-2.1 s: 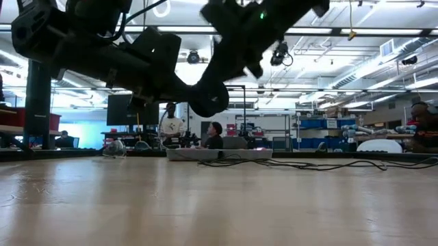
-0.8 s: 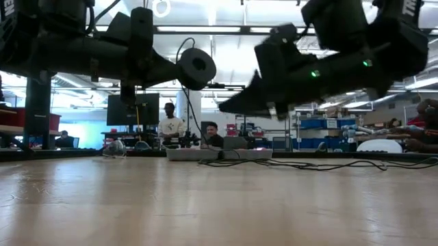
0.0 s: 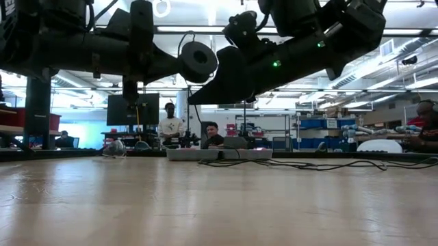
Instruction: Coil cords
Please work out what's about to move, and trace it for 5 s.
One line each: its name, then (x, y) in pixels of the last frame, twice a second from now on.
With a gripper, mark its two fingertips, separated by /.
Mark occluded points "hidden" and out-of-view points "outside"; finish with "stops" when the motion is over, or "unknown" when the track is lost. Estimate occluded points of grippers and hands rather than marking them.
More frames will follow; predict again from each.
black spool: (198, 62) (199, 65) (201, 68) (200, 69) (196, 62) (192, 55) (185, 60) (187, 57) (187, 58) stops
robot's left gripper: (185, 66)/(185, 66) (187, 62)/(187, 62) (192, 69)/(192, 69) (193, 78)/(193, 78) (193, 76)/(193, 76) (180, 60)/(180, 60) (174, 63)/(174, 63) stops
robot's right gripper: (190, 100)/(194, 101) (191, 100)/(191, 100) (179, 97)/(179, 97) (176, 92)/(176, 92) (181, 101)/(181, 101) (212, 135)/(212, 135) (210, 134)/(210, 134) (206, 133)/(208, 134) (221, 146)/(225, 145) (194, 80)/(198, 79) (189, 61)/(193, 60)

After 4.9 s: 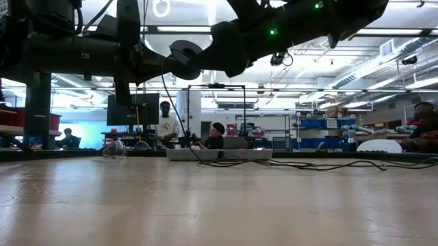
black spool: (187, 61) (188, 61) (188, 61) (192, 56) (194, 61) (194, 62) (196, 58) (205, 52) (208, 52) (208, 53) (200, 62)
robot's left gripper: (176, 65)/(176, 65) (176, 66)/(176, 66) (176, 67)/(176, 67) (181, 58)/(181, 58) (180, 65)/(180, 65) (180, 67)/(180, 67) (181, 65)/(181, 65) (196, 57)/(196, 57) (197, 52)/(197, 52) (197, 53)/(197, 53) (185, 74)/(185, 74)
robot's right gripper: (189, 64)/(194, 62) (186, 57)/(191, 57) (191, 55)/(195, 54) (188, 70)/(191, 70) (182, 50)/(185, 51) (188, 46)/(192, 46) (186, 52)/(190, 52) (185, 59)/(189, 59) (204, 83)/(206, 82) (217, 81)/(220, 80) (212, 72)/(215, 71)

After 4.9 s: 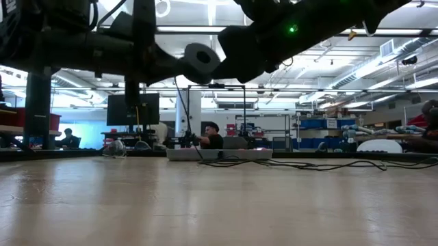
black spool: (201, 64) (194, 57) (190, 53) (191, 52) (191, 49) (193, 47) (178, 54) (173, 48) (177, 63) (186, 67) (186, 73)
black cord: (284, 160) (284, 160) (283, 160) (283, 160) (283, 160) (283, 160) (284, 160) (292, 160) (295, 159) (298, 159) (299, 159)
robot's left gripper: (188, 68)/(188, 68) (178, 60)/(178, 60) (178, 58)/(178, 58) (178, 58)/(178, 58) (180, 52)/(180, 52) (180, 52)/(180, 52) (164, 61)/(164, 61) (161, 51)/(161, 51) (164, 68)/(164, 68) (174, 73)/(174, 73) (175, 67)/(175, 67)
robot's right gripper: (214, 75)/(218, 73) (215, 109)/(217, 109) (209, 114)/(212, 114) (187, 118)/(191, 117) (184, 118)/(188, 118) (187, 121)/(188, 121) (225, 170)/(225, 170) (250, 164)/(250, 164) (251, 122)/(251, 122) (257, 112)/(257, 112) (274, 122)/(274, 122)

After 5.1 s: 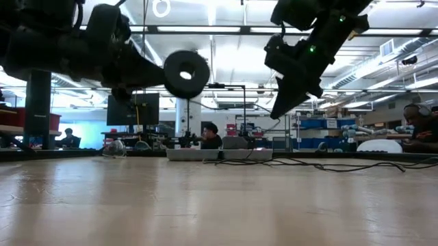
black spool: (186, 74) (192, 111) (200, 115) (208, 102) (210, 92) (197, 79) (190, 68) (191, 58) (192, 48) (193, 41) (194, 47)
black cord: (300, 159) (298, 158) (292, 152) (290, 153) (294, 161) stops
robot's left gripper: (173, 78)/(173, 78) (180, 108)/(180, 108) (190, 110)/(190, 110) (197, 100)/(197, 100) (203, 88)/(203, 88) (192, 74)/(192, 74) (178, 76)/(178, 76) (178, 69)/(178, 69) (179, 54)/(179, 54) (183, 39)/(183, 39) (183, 52)/(183, 52)
robot's right gripper: (273, 117)/(273, 117) (262, 95)/(262, 95) (240, 53)/(240, 53) (221, 56)/(221, 56) (209, 109)/(209, 109) (219, 130)/(219, 130) (205, 136)/(206, 137) (209, 141)/(211, 145) (204, 129)/(206, 129) (209, 139)/(211, 138) (228, 152)/(228, 152)

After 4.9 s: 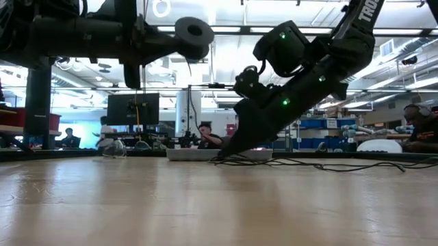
black spool: (194, 39) (195, 75) (201, 95) (208, 85) (205, 89) (210, 79) (204, 93) (195, 111) (200, 103) (204, 93) (198, 92)
black cord: (292, 161) (298, 160) (298, 154) (296, 154) (298, 156) (300, 158) (304, 156) (301, 153) (299, 155) (300, 160) (300, 161)
robot's left gripper: (182, 44)/(182, 44) (181, 80)/(181, 80) (189, 94)/(189, 94) (197, 85)/(197, 85) (194, 87)/(194, 87) (204, 66)/(204, 66) (194, 90)/(194, 90) (182, 109)/(182, 109) (185, 107)/(185, 107) (196, 86)/(196, 86) (185, 90)/(185, 90)
robot's right gripper: (222, 153)/(222, 153) (252, 121)/(252, 121) (235, 73)/(235, 73) (212, 58)/(212, 58) (214, 80)/(214, 80) (254, 124)/(254, 124) (264, 89)/(264, 89) (240, 66)/(240, 66) (191, 56)/(191, 56) (207, 127)/(207, 127) (230, 138)/(232, 138)

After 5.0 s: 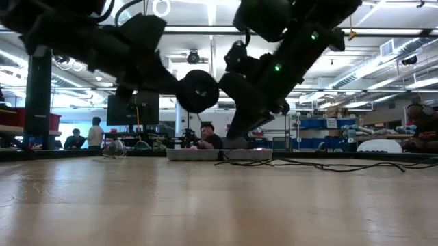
black spool: (198, 92) (191, 80) (189, 65) (192, 43) (198, 24) (200, 39) (195, 75) (190, 102) (185, 109) (184, 98) (183, 92)
robot's left gripper: (185, 90)/(185, 90) (169, 94)/(169, 94) (176, 65)/(176, 65) (178, 51)/(178, 51) (186, 25)/(186, 25) (187, 40)/(187, 40) (181, 83)/(181, 83) (176, 103)/(176, 103) (173, 109)/(173, 109) (178, 94)/(178, 94) (162, 100)/(162, 100)
robot's right gripper: (230, 138)/(232, 138) (251, 136)/(253, 137) (231, 116)/(232, 116) (226, 134)/(228, 132) (228, 138)/(229, 135) (240, 140)/(240, 140) (255, 95)/(255, 95) (225, 73)/(225, 73) (172, 71)/(172, 71) (178, 115)/(178, 115) (204, 136)/(204, 136)

